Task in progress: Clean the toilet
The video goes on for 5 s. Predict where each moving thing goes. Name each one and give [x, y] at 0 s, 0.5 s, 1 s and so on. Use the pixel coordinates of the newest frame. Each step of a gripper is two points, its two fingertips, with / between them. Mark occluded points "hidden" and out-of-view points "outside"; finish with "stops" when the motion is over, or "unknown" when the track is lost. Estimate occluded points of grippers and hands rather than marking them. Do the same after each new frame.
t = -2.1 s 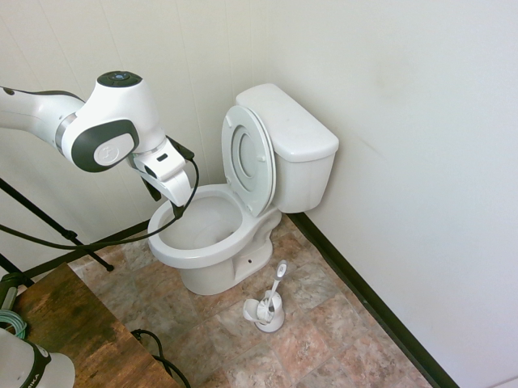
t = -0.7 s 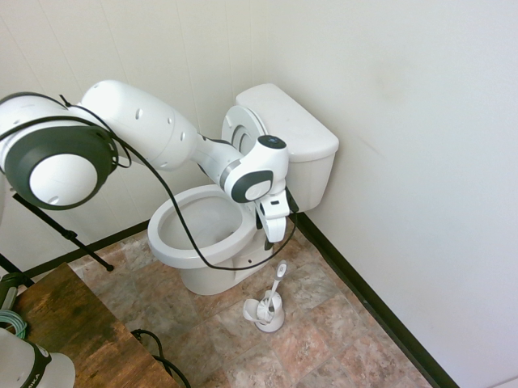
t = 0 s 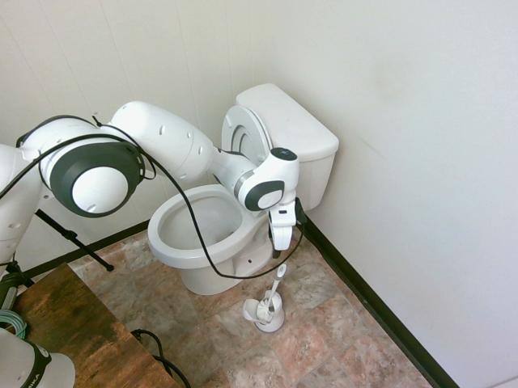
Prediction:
white toilet brush: [272, 293] [272, 293] [272, 293] [272, 293] [272, 293] [272, 293] [272, 293] [272, 293] [268, 293] [261, 291] [258, 281]
robot gripper: [276, 258]/[271, 238] [274, 269]/[273, 248] [275, 276]/[276, 255] [277, 280]/[279, 260] [278, 280]/[281, 261] [279, 277]/[280, 265] [280, 274]/[280, 268] [280, 274]/[280, 269] [271, 273]/[271, 268] [261, 270]/[261, 264] [254, 256]/[254, 251]

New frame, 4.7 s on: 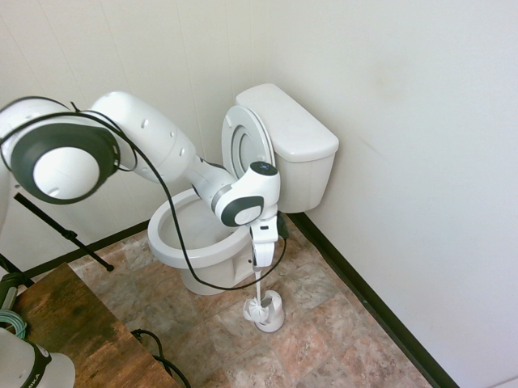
white toilet brush: [258, 289] [258, 272] [249, 237] [228, 200] [214, 182] [211, 184] [205, 192] [209, 197] [212, 199] [211, 200] [203, 205]
robot gripper: [257, 268]/[257, 262] [252, 245]/[252, 240] [241, 203]/[243, 199] [219, 163]/[222, 160] [206, 150]/[208, 147] [204, 153]/[206, 149] [199, 163]/[202, 160] [202, 169]/[205, 166] [204, 173]/[206, 170] [201, 174]/[204, 170] [189, 180]/[191, 177]

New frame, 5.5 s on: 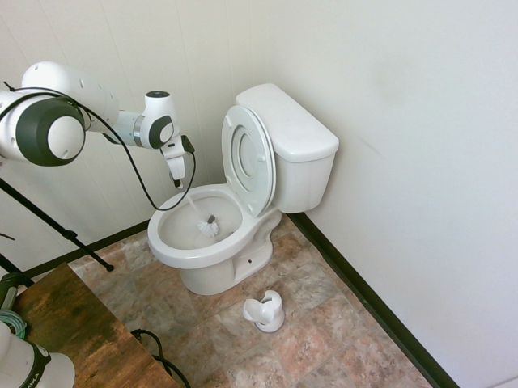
white toilet brush: [197, 210] [206, 220] [217, 220] [220, 214] [214, 206] [208, 198] [208, 181] [232, 196] [258, 219] [274, 246] [271, 258]
robot gripper: [177, 187]/[180, 183] [191, 199]/[194, 195] [208, 197]/[211, 193] [215, 189]/[217, 185] [207, 179]/[210, 176] [200, 168]/[202, 165] [198, 149]/[201, 146] [225, 162]/[227, 158] [254, 186]/[255, 181] [272, 218]/[273, 212] [270, 231]/[270, 226]

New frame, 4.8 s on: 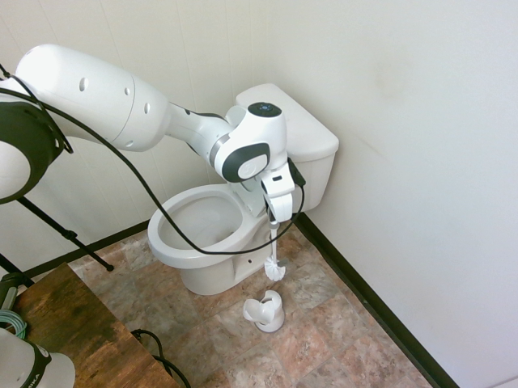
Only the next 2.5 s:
white toilet brush: [274, 249] [267, 272] [258, 285] [259, 289] [263, 291] [267, 294]
robot gripper: [273, 221]/[274, 216] [265, 246]/[265, 241] [255, 261]/[256, 256] [258, 265]/[258, 260] [264, 269]/[264, 263] [270, 275]/[269, 268]

